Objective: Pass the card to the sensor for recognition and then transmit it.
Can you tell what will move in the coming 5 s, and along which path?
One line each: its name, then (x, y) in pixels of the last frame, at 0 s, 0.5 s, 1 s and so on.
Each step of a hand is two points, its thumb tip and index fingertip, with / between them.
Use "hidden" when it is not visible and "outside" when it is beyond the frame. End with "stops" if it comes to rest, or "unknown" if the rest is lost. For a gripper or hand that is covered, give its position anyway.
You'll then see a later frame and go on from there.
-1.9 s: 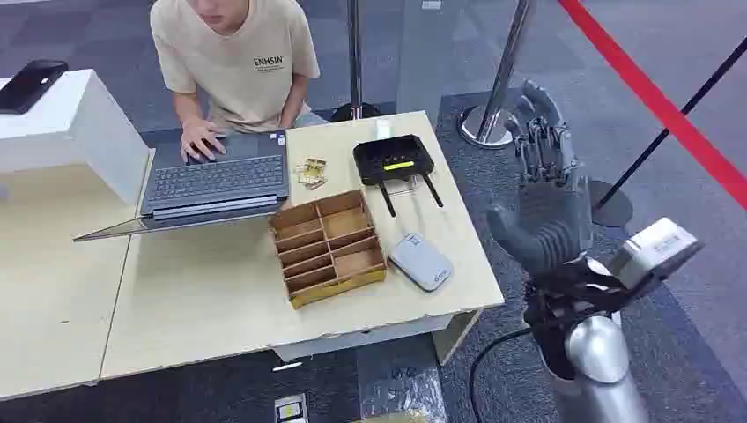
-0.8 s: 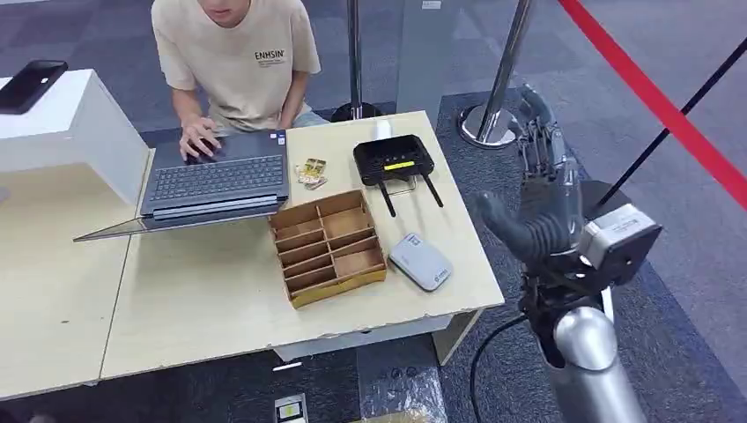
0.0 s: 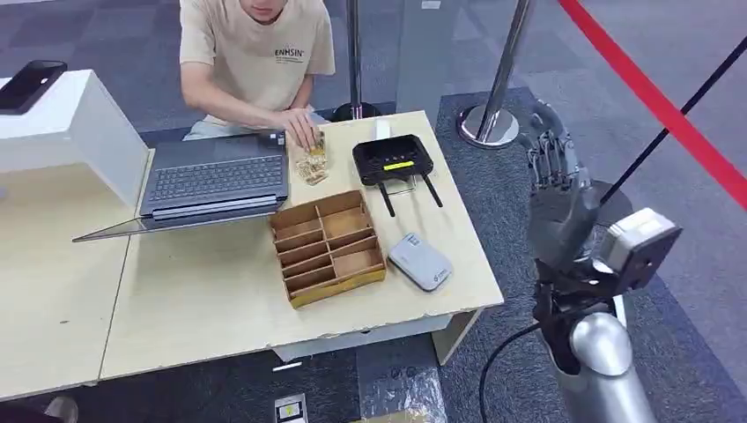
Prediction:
gold card: (315, 145) (340, 134) (351, 144) (354, 149) (364, 145) (366, 150) (369, 156) (404, 176) (455, 250) (456, 269) (463, 239)
gold card: (310, 171) (310, 171) (310, 171) (310, 171) (310, 171) (310, 170) (310, 170) (311, 166) (300, 142) (316, 177) (347, 219)
right robot hand: (589, 189)/(539, 103) (553, 185)/(530, 95) (438, 152)/(481, 50) (401, 149)/(422, 61) (380, 148)/(384, 84) (378, 155)/(373, 109) (375, 161)/(363, 135) (406, 183)/(397, 169) (455, 255)/(456, 241) (456, 274)/(461, 259) (463, 244)/(467, 228)
human hand on the left: (312, 140)/(320, 143) (323, 137)/(330, 127) (335, 150)/(338, 143) (334, 157)/(341, 147) (343, 153)/(351, 143) (326, 156)/(336, 149) (308, 160)/(322, 155) (298, 159)/(311, 156) (288, 140)/(297, 133) (300, 175)/(311, 166) (334, 219)/(349, 215)

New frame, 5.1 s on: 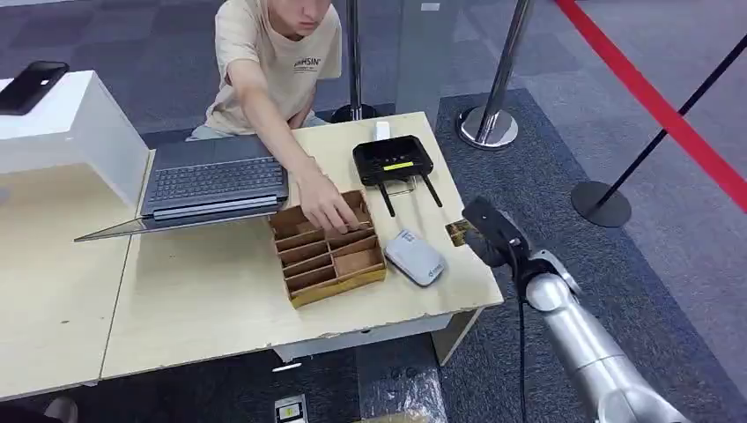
gold card: (466, 231) (462, 174) (449, 83) (410, 68) (393, 95) (376, 121) (346, 137) (313, 143) (317, 148) stops
right robot hand: (466, 236)/(469, 220) (464, 180)/(467, 163) (452, 91)/(453, 69) (416, 76)/(412, 54) (399, 103)/(392, 81) (382, 130)/(372, 108) (374, 158)/(368, 107) (384, 199)/(385, 135) (387, 229)/(382, 182) (387, 222)/(378, 212) (383, 230)/(372, 215)
human hand on the left: (342, 228)/(357, 224) (340, 230)/(355, 230) (347, 235)/(359, 244) (345, 228)/(357, 227) (354, 180)/(362, 185) (364, 132)/(368, 142) (337, 133)/(335, 141) (307, 138)/(302, 145) (313, 143)/(308, 150) (316, 148)/(313, 159) (321, 151)/(318, 165)

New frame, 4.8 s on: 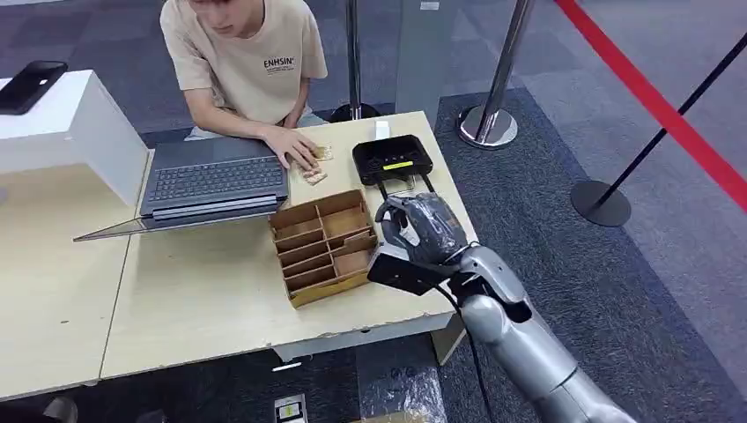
right robot hand: (386, 223)/(377, 219) (377, 241)/(365, 208) (368, 246)/(357, 216) (361, 246)/(355, 225) (359, 245)/(355, 227) (358, 243)/(357, 228) (357, 241)/(359, 229) (356, 241)/(359, 231) (354, 241)/(355, 224) (355, 234)/(356, 207) (353, 231)/(356, 194)

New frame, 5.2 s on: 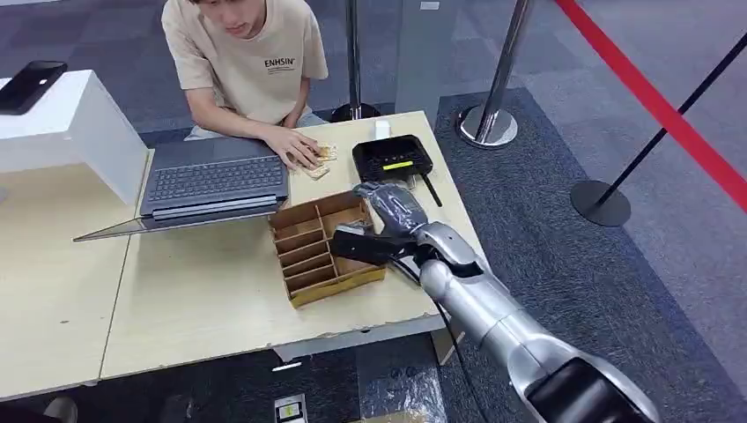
right robot hand: (350, 231)/(354, 190) (343, 233)/(345, 200) (338, 235)/(338, 208) (339, 236)/(342, 216) (343, 237)/(347, 221) (344, 236)/(349, 222) (342, 235)/(346, 220) (339, 236)/(340, 216) (340, 239)/(343, 222) (347, 241)/(349, 229) (348, 242)/(349, 231)
human hand on the left: (322, 151)/(321, 164) (322, 151)/(321, 164) (322, 151)/(321, 164) (322, 151)/(321, 164) (322, 151)/(321, 164) (322, 151)/(321, 164) (322, 151)/(321, 164) (322, 151)/(321, 164) (322, 151)/(321, 164) (322, 151)/(320, 164) (310, 136)/(312, 147)

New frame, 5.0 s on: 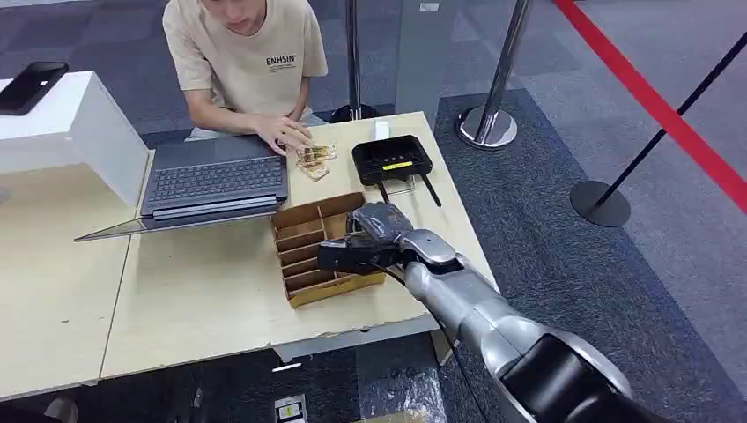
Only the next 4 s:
gold card: (355, 237) (357, 196) (356, 57) (391, 35) hidden hidden (340, 124) (335, 137) (327, 160)
right robot hand: (348, 242)/(349, 231) (355, 202)/(355, 186) (358, 61)/(354, 42) (386, 39)/(384, 22) (371, 103)/(368, 88) (377, 119)/(369, 102) (371, 135)/(358, 98) (410, 164)/(399, 108) (485, 203)/(479, 137)
left robot hand: outside outside outside (235, 395)/(207, 372) (245, 397)/(211, 369) (251, 407)/(214, 370) (252, 413)/(215, 370) outside outside
human hand on the left: (310, 136)/(312, 147) (225, 122)/(221, 132) outside outside outside outside outside outside outside
human hand on the right: outside (246, 120)/(254, 131) (256, 97)/(250, 115) (215, 2)/(184, 5) outside (372, 120)/(369, 133) (353, 119)/(357, 129) (326, 130)/(337, 137) (303, 150)/(316, 156)

